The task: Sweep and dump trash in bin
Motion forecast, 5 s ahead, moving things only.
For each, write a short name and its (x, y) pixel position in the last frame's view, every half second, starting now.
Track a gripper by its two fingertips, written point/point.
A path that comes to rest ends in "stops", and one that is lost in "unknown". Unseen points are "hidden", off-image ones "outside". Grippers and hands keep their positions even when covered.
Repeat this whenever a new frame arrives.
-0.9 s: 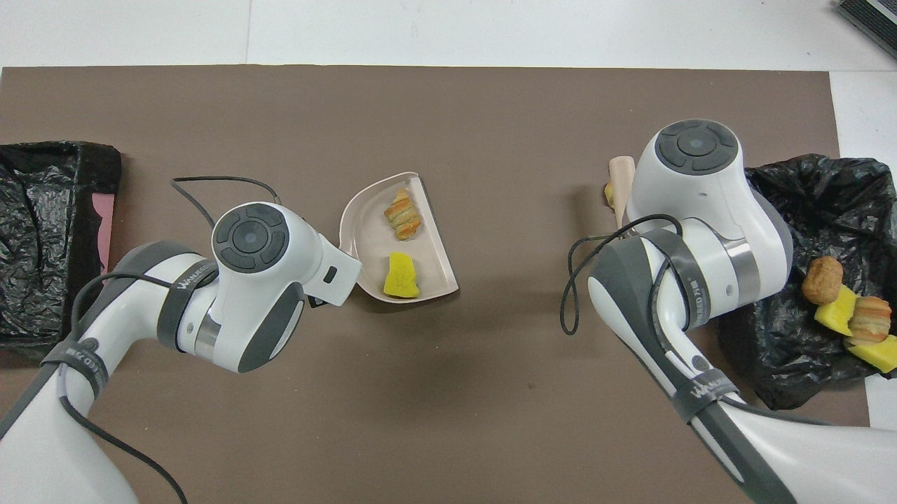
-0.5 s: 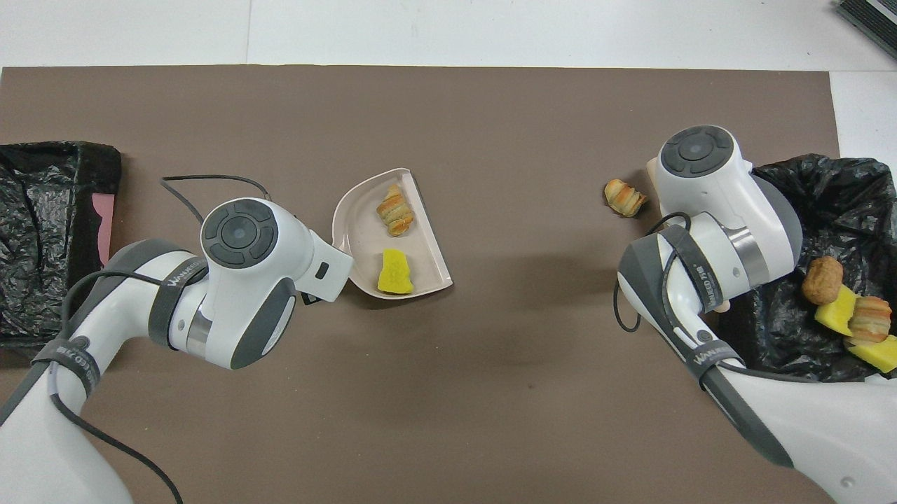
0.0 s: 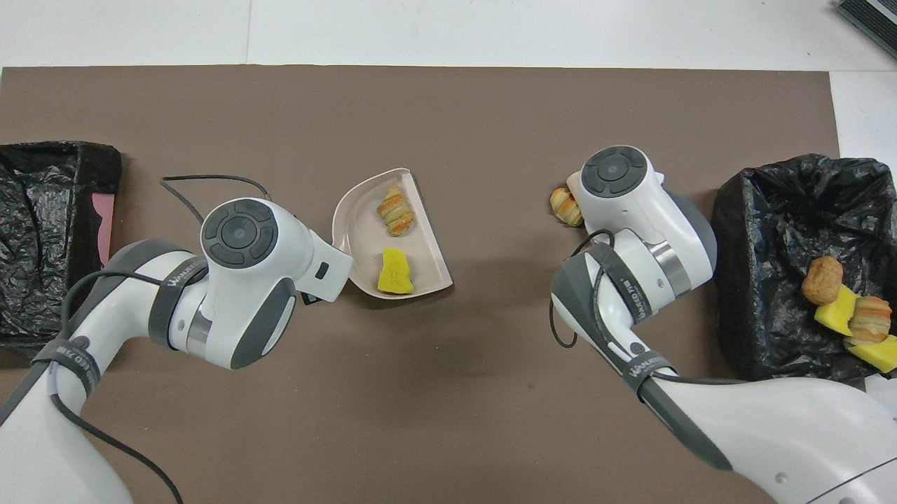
beige dustpan: (380, 239) (380, 239) (374, 238) (366, 237) (335, 238) (213, 235) (32, 229) (4, 238) hidden hidden (91, 184)
beige hand brush: (612, 252) (554, 263) (504, 275) (470, 284) (496, 289) (461, 334) (407, 406) stops
small croissant: (395, 210) (395, 210) (386, 206) (375, 203) (349, 203) (232, 198) (53, 186) hidden hidden (8, 214) hidden
small croissant: (568, 207) (505, 223) (442, 236) (386, 247) (355, 249) (236, 249) (59, 245) hidden hidden (27, 260) (27, 260)
yellow sponge piece: (394, 273) (394, 273) (378, 270) (360, 267) (328, 266) (203, 267) (18, 263) hidden hidden hidden hidden
robot's left gripper: (314, 272)/(308, 255) (314, 272)/(308, 255) (313, 272)/(308, 256) (293, 268)/(288, 252) (164, 260)/(161, 241) outside outside outside outside outside outside
robot's right gripper: (618, 266)/(605, 272) (538, 288)/(526, 294) (463, 318)/(451, 323) (498, 310)/(486, 314) (485, 349)/(470, 352) (420, 423)/(405, 423) (419, 436)/(391, 437) (451, 393)/(390, 393) (572, 299)/(506, 309) (686, 245)/(617, 252) (798, 222)/(725, 222)

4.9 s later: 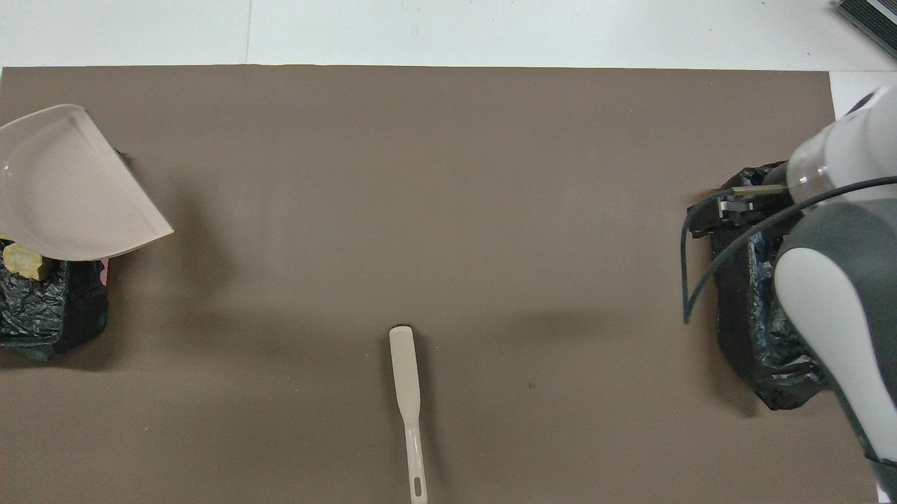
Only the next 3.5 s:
beige dustpan: (59, 190) (202, 162) (322, 148) (375, 153) (383, 165) (385, 175) stops
robot's left gripper: outside (168, 230)/(148, 220) (318, 210)/(299, 206) (372, 205)/(354, 204) (386, 227)/(369, 225) (383, 218)/(335, 216) (281, 195)/(219, 192) (89, 207)/(12, 194)
robot's right gripper: (768, 228)/(696, 229) (871, 223)/(792, 219) (872, 246)/(792, 242) stops

